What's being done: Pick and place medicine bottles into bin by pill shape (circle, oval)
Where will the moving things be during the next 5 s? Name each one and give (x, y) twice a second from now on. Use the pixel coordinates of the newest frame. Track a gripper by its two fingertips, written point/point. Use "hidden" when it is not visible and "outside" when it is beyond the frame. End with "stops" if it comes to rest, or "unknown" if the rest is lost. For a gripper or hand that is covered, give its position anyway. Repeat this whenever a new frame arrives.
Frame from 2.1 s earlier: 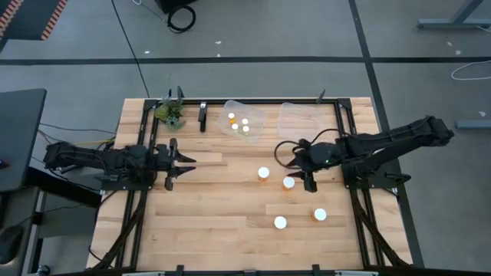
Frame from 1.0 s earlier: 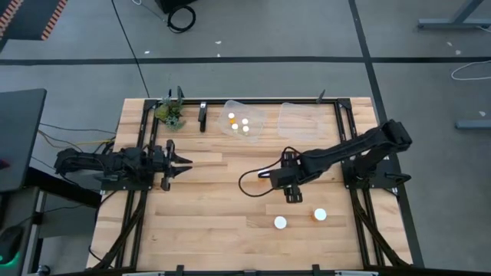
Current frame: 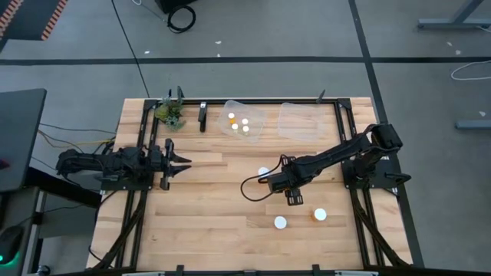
robot's right gripper: (288, 190)/(286, 178) (287, 187)/(285, 176) (288, 171)/(287, 160) (289, 145)/(289, 135) (290, 124)/(292, 114) (301, 125)/(303, 116) (310, 121)/(315, 113) (310, 123)/(315, 113) (308, 121)/(313, 111) (302, 119)/(306, 108) (291, 123)/(294, 111)

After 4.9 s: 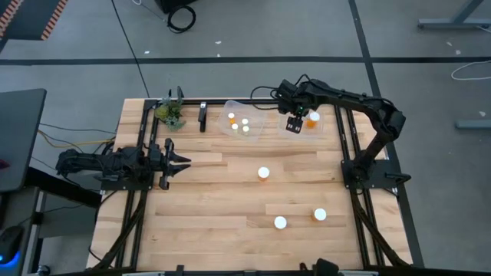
orange medicine bottle with white cap: (263, 174) (263, 174) (263, 174) (263, 174) hidden hidden hidden hidden hidden hidden (277, 139)
robot's right gripper: (293, 122)/(297, 110) (283, 131)/(285, 118) (276, 147)/(278, 133) (269, 167)/(268, 153) (260, 180)/(257, 166) (262, 181)/(259, 167) (264, 180)/(262, 167) (264, 177)/(262, 166) (267, 168)/(266, 157) (273, 152)/(273, 141) (277, 144)/(278, 134)

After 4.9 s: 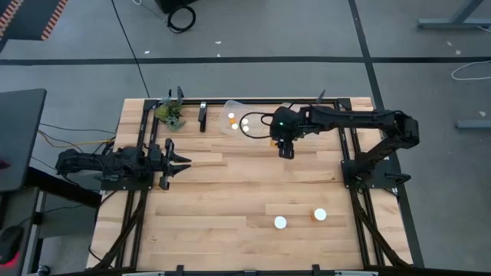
orange medicine bottle with white cap: (276, 141) (279, 129) (287, 115) hidden (288, 116) stops
robot's right gripper: (276, 145)/(277, 135) (279, 132)/(280, 122) (287, 116)/(290, 106) (284, 118)/(286, 109) (286, 119)/(288, 111) (286, 120)/(289, 110) (291, 120)/(294, 110) (292, 117)/(296, 106) (294, 114)/(299, 103) (294, 114)/(299, 103) (295, 121)/(299, 109)

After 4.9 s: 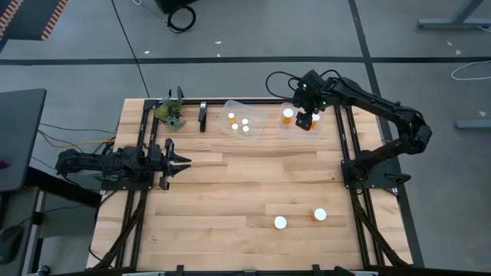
robot's right gripper: (296, 118)/(300, 107) (290, 131)/(293, 119) (280, 151)/(281, 138) (280, 166)/(281, 152) (279, 183)/(279, 168) (279, 197)/(279, 183) (275, 209)/(274, 194) (276, 217)/(276, 201) (276, 224)/(273, 209) (269, 226)/(266, 211) (271, 226)/(264, 208)

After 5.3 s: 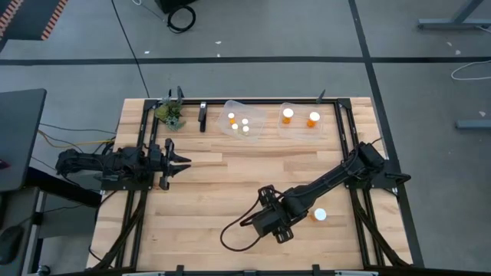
robot's right gripper: (272, 225)/(265, 208) (277, 225)/(270, 208) (282, 232)/(273, 216) (286, 231)/(277, 216) (282, 229)/(275, 218) (283, 226)/(277, 215) (280, 211)/(275, 199) (277, 196)/(273, 184) (276, 177)/(272, 165) (275, 158)/(272, 146) (281, 138)/(280, 127)

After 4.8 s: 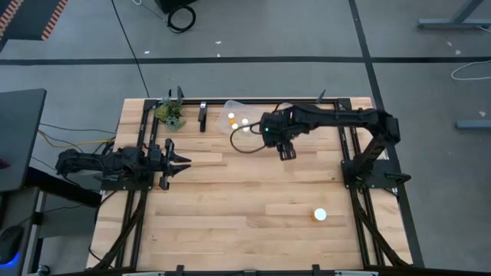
robot's right gripper: (278, 146)/(276, 135) (286, 125)/(287, 115) (293, 115)/(296, 105) (300, 122)/(303, 114) (299, 128)/(303, 120) (299, 129)/(303, 119) (297, 123)/(302, 112) (295, 130)/(300, 118) (290, 172)/(291, 157) (304, 204)/(305, 188) (320, 219)/(323, 204)

